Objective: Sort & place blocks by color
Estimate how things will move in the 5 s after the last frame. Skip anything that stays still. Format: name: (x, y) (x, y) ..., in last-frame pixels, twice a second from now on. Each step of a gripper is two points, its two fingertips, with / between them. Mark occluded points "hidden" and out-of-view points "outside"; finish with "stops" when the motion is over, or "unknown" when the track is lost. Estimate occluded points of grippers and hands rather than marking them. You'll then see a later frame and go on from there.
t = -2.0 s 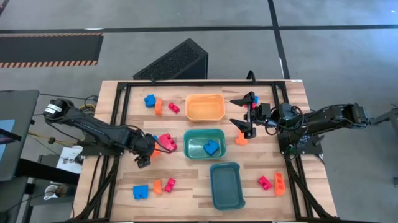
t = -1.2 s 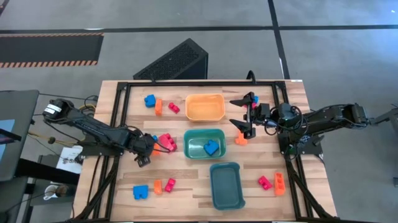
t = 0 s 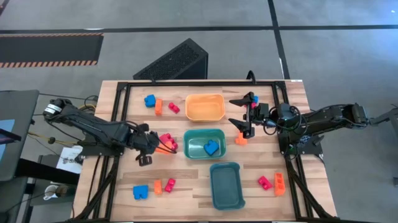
long orange block: (163, 147) (165, 142) (167, 138) (170, 134) (181, 115) (193, 109) (200, 109) (203, 111) stops
robot's left gripper: (153, 146)/(153, 148) (156, 139)/(156, 141) (167, 127)/(167, 127) (168, 123)/(168, 123) (179, 103)/(179, 103) (191, 101)/(191, 101) (191, 94)/(193, 99) (175, 90)/(178, 97) (164, 98)/(167, 104) stops
robot's right gripper: (229, 119)/(229, 101) (229, 119)/(229, 101) (229, 119)/(229, 101) (229, 119)/(229, 101) (229, 118)/(230, 100) (229, 118)/(230, 100) (228, 118)/(229, 101) (228, 119)/(228, 101) (224, 113)/(228, 97) (226, 100)/(237, 89) (239, 94)/(251, 91)

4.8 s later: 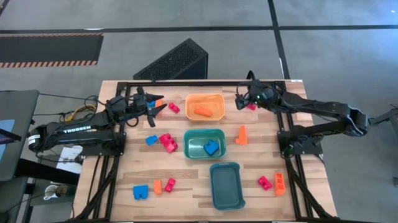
pink block: (249, 106) (249, 106) (249, 106) (247, 107) (244, 108) (240, 117) (235, 138) (229, 159) (225, 173) (222, 175) (222, 175)
robot's left gripper: (164, 97)/(167, 104) (165, 99)/(167, 106) (165, 99)/(167, 106) (165, 99)/(167, 106) (165, 99)/(167, 106) (165, 99)/(167, 106) (165, 100)/(167, 107) (168, 109)/(168, 116) (169, 123)/(169, 131) (168, 128)/(168, 136) (168, 128)/(168, 136)
robot's right gripper: (236, 95)/(248, 89) (239, 100)/(252, 97) (243, 106)/(256, 103) (238, 111)/(250, 108) (238, 109)/(251, 106) (241, 109)/(247, 108) (237, 117)/(239, 115) (227, 162)/(227, 158) (221, 183)/(223, 174) (218, 179)/(219, 167) (207, 168)/(207, 154)

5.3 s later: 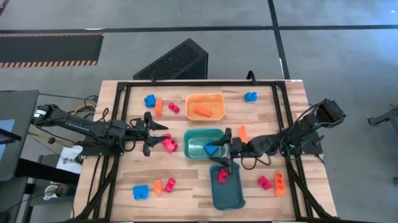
orange block: (159, 107) (159, 107) (159, 107) (159, 107) (159, 107) (159, 107) (159, 107) (160, 107) (161, 108) (163, 108) (170, 117)
robot's left gripper: (168, 128)/(168, 136) (168, 129)/(168, 137) (166, 125)/(168, 131) (161, 119)/(164, 124) (158, 109)/(163, 113) (156, 103)/(162, 107) (153, 105)/(164, 109) (156, 108)/(166, 111) (161, 110)/(164, 111) (161, 110)/(164, 111) (174, 119)/(176, 123)
robot's right gripper: (209, 158)/(208, 144) (209, 154)/(208, 140) (209, 154)/(208, 140) (209, 154)/(208, 141) (211, 149)/(210, 136) stops

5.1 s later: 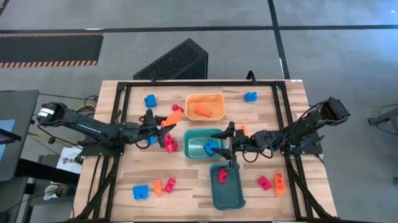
long orange block: (203, 111) (203, 111) (203, 111) (203, 111) (207, 111) (210, 112) stops
orange block: (172, 119) (173, 118) (181, 107) (200, 107) stops
robot's left gripper: (173, 119)/(175, 124) (174, 118)/(176, 122) (181, 106)/(183, 109) (201, 110)/(203, 113) (200, 105)/(205, 111) (191, 104)/(194, 112) (170, 121)/(172, 126) stops
robot's right gripper: (210, 149)/(211, 136) (211, 148)/(211, 135) (211, 148)/(211, 135) (212, 148)/(211, 135) (215, 154)/(214, 140) (214, 154)/(213, 141) (213, 150)/(212, 137) (208, 147)/(209, 136) (192, 155)/(193, 142) (214, 134)/(216, 123) (232, 107)/(238, 101)

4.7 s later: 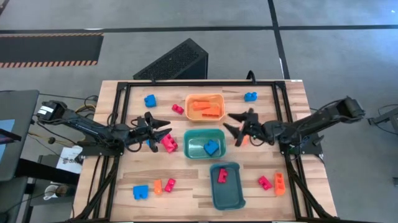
blue block: (251, 97) (251, 97) (251, 97) (251, 97) (251, 97) (251, 97) (251, 97) hidden hidden hidden (217, 134)
robot's right gripper: (223, 124)/(228, 115) (241, 94)/(249, 91) (248, 84)/(257, 85) (246, 89)/(255, 89) (242, 95)/(250, 89) (247, 99)/(251, 89) (255, 99)/(258, 89) (251, 104)/(253, 95) (252, 104)/(253, 100) (238, 116)/(239, 111) (216, 140)/(216, 134)

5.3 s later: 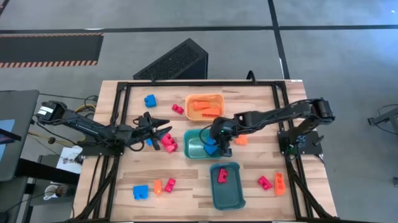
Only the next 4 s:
blue block: (210, 141) (210, 140) (194, 144) stops
robot's left gripper: (170, 121)/(172, 127) (170, 121)/(172, 126) (170, 121)/(172, 127) (171, 123)/(173, 128) (170, 122)/(172, 127) (169, 120)/(172, 125) (172, 125)/(174, 131) (173, 130)/(175, 136) (173, 133)/(174, 139)
robot's right gripper: (214, 145)/(213, 140) (210, 147)/(211, 136) (204, 150)/(204, 137) (213, 152)/(212, 138) (224, 143)/(224, 129) (221, 140)/(221, 128) stops

